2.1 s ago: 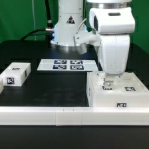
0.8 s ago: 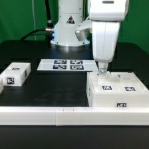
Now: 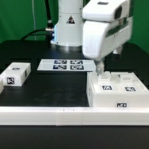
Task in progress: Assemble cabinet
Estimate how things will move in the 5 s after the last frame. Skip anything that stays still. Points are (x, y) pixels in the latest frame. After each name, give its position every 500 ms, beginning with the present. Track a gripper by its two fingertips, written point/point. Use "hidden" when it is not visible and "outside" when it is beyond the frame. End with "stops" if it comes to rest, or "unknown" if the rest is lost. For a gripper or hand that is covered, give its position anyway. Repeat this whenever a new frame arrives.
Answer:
gripper: (102, 70)/(117, 61) (99, 68)/(124, 61) (100, 67)/(131, 66) (102, 68)/(133, 68) (99, 71)/(128, 71) (99, 75)/(128, 74) (95, 83)/(123, 82) (94, 84)/(123, 84) (93, 86)/(122, 85) (95, 87)/(124, 86) (102, 87)/(115, 86)

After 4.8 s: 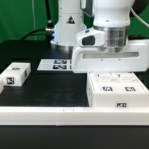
white cabinet body with doors: (116, 92) (117, 91) (117, 89) (117, 85) (117, 84) (117, 82) (116, 82) (116, 80) (116, 79) (116, 79) (118, 82)
gripper: (97, 87)/(119, 86) (107, 86)/(110, 86) (108, 84)/(108, 84) (109, 72)/(109, 72) (108, 73)/(108, 73) (109, 64)/(109, 64) (109, 65)/(109, 65) (109, 56)/(109, 56) (109, 55)/(109, 55) (109, 47)/(109, 47) (110, 44)/(110, 44)

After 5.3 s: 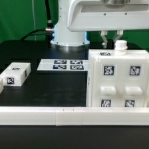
gripper: (109, 47)/(109, 47) (110, 49)/(110, 49) (99, 50)/(121, 49) (96, 49)/(128, 49) (96, 52)/(126, 52) (69, 55)/(99, 55) (47, 55)/(77, 56) (21, 56)/(49, 57) (4, 57)/(32, 58) (1, 63)/(28, 64) (2, 69)/(29, 69)

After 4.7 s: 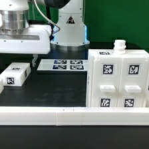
white rectangular cabinet top: (16, 74) (16, 74) (17, 73) (25, 61) (40, 42) (46, 36) (63, 26) (84, 16) (95, 19) (121, 31) (126, 35)
gripper: (1, 66)/(28, 66) (3, 69)/(29, 70) (7, 69)/(25, 70) (13, 56)/(33, 55) (31, 38)/(52, 38) (37, 32)/(59, 32) (53, 22)/(76, 22) (77, 10)/(102, 11) (82, 14)/(108, 15) (108, 25)/(137, 26) (108, 29)/(138, 30)

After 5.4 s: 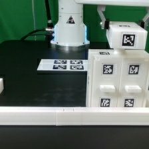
white rectangular cabinet top: (125, 35) (124, 34) (123, 38) (122, 43) (125, 43) (123, 43) (120, 43) (120, 43) (122, 42) (125, 42) (124, 43)
gripper: (109, 29)/(137, 30) (107, 28)/(135, 29) (106, 32)/(133, 34) (106, 38)/(134, 39) (107, 38)/(135, 39) (108, 38)/(136, 39) (110, 36)/(137, 41) (114, 36)/(138, 42) (122, 36)/(139, 42) (128, 36)/(138, 43) (129, 26)/(145, 33)

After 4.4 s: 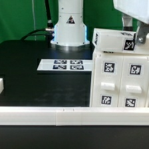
white rectangular cabinet top: (125, 42) (124, 43) (124, 43) (124, 43) (124, 43) (124, 43) (124, 43) (124, 43) (124, 43) (123, 44) (122, 44)
gripper: (128, 36)/(138, 43) (128, 26)/(145, 33) (126, 29)/outside (119, 31)/outside (117, 32)/outside (122, 35)/(148, 31) (126, 38)/(133, 32) (121, 42)/(118, 34) (113, 46)/(112, 37) (111, 45)/(112, 38) (106, 44)/(117, 39)

